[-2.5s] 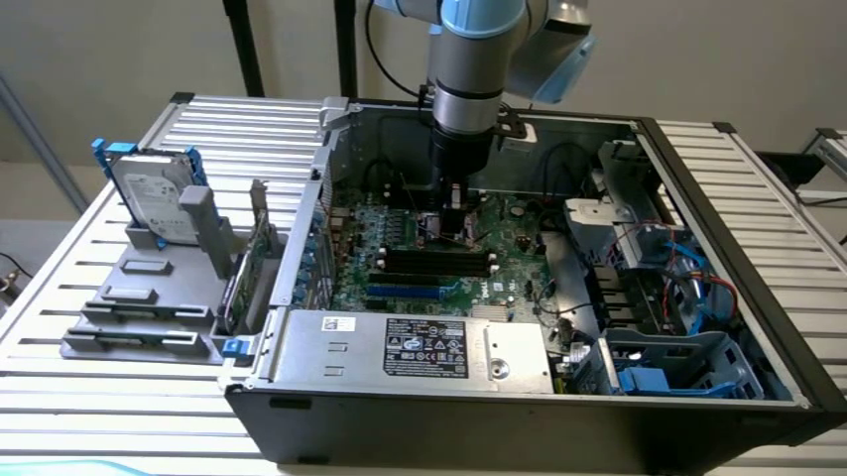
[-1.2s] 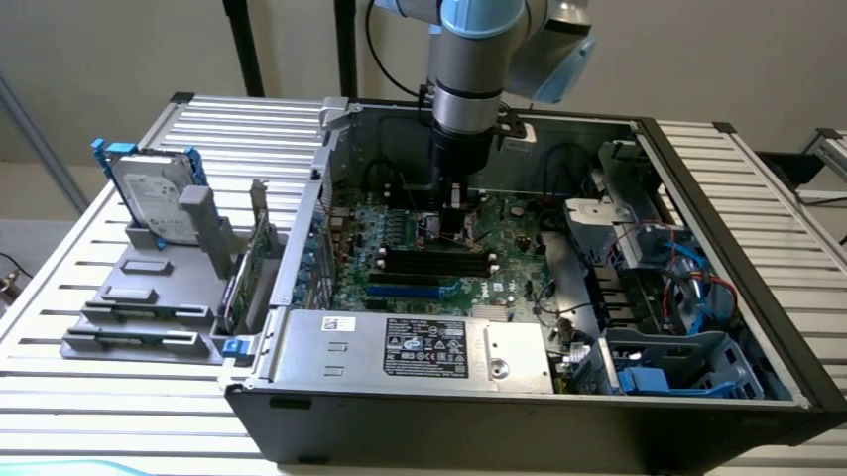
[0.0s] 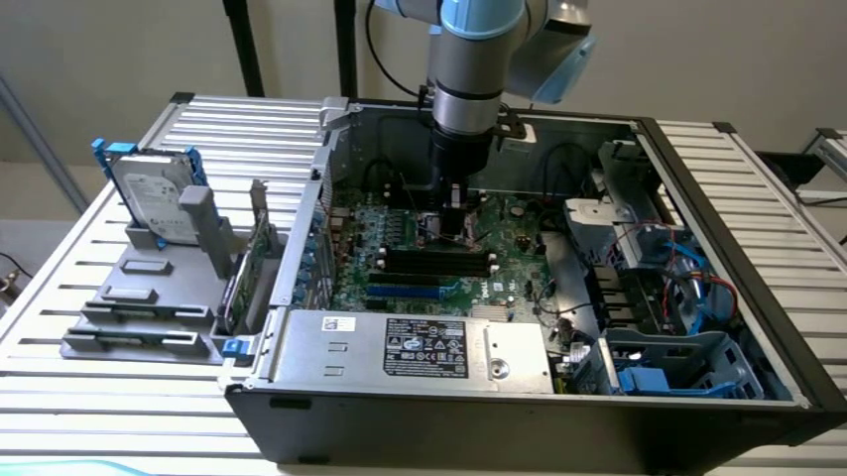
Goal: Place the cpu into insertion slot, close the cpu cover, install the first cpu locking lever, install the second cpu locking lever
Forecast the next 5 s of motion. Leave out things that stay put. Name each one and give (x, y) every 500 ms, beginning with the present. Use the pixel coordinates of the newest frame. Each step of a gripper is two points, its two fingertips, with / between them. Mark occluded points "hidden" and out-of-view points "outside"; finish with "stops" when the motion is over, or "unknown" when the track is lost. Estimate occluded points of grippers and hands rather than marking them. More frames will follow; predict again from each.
gripper: (444, 246)/(444, 222) (445, 243)/(445, 218) (444, 237)/(444, 217) (433, 230)/(433, 221) (420, 222)/(420, 221) (416, 219)/(416, 219) (416, 219)/(416, 219) (416, 219)/(416, 219) (418, 219)/(418, 219) (434, 217)/(434, 217) (451, 212)/(451, 212)

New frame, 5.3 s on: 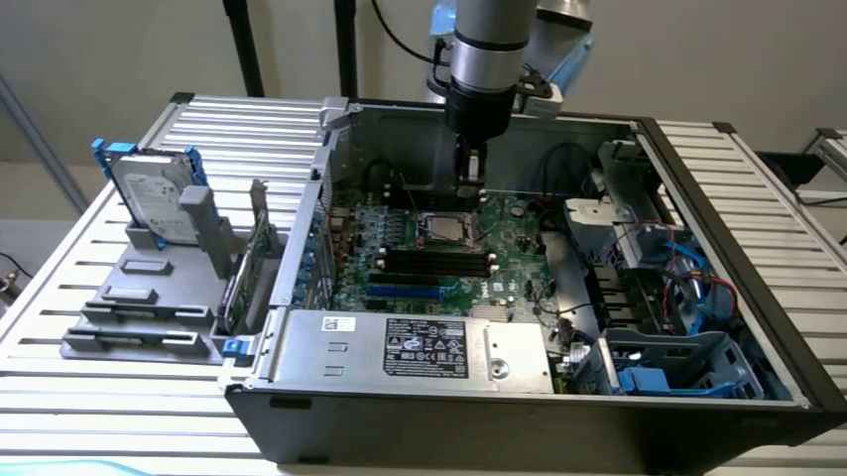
metal CPU locking lever: (486, 233) (486, 233) (486, 233) (486, 233) (486, 233) (486, 233) (483, 230) (478, 223) (473, 221) (470, 219) (466, 218)
gripper: (462, 208)/(462, 207) (481, 199)/(481, 199) (498, 197)/(498, 197) (515, 197)/(515, 197) (521, 202)/(520, 202) (520, 210)/(520, 210) (515, 216)/(515, 215) (508, 213)/(508, 213) (499, 210)/(499, 210) (486, 208)/(486, 207) (474, 207)/(474, 207)

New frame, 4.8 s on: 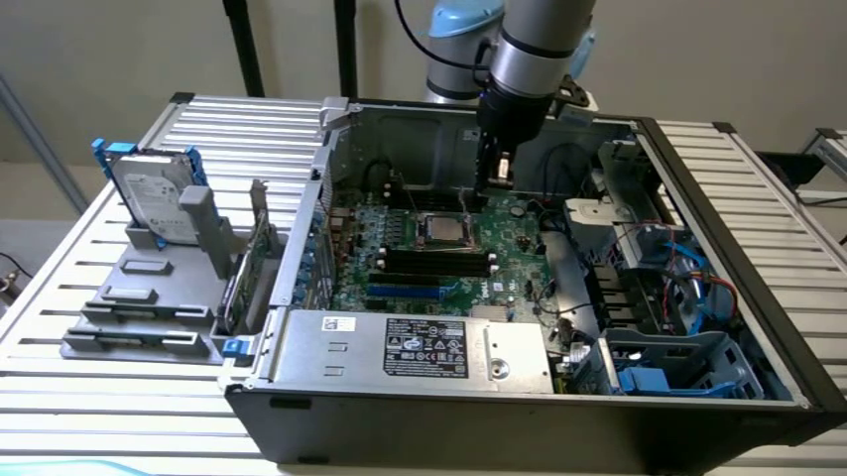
metal CPU locking lever: (467, 218) (463, 219) (460, 220) (456, 221) (452, 224) (449, 228) (446, 233) (445, 237) (445, 240) stops
gripper: (478, 207)/(478, 207) (467, 207)/(467, 206) (457, 206)/(457, 206) (447, 207)/(447, 207) (436, 210)/(436, 210) (426, 215)/(426, 215) (421, 220)/(421, 220) (420, 225)/(420, 225) (420, 230)/(420, 230) stops

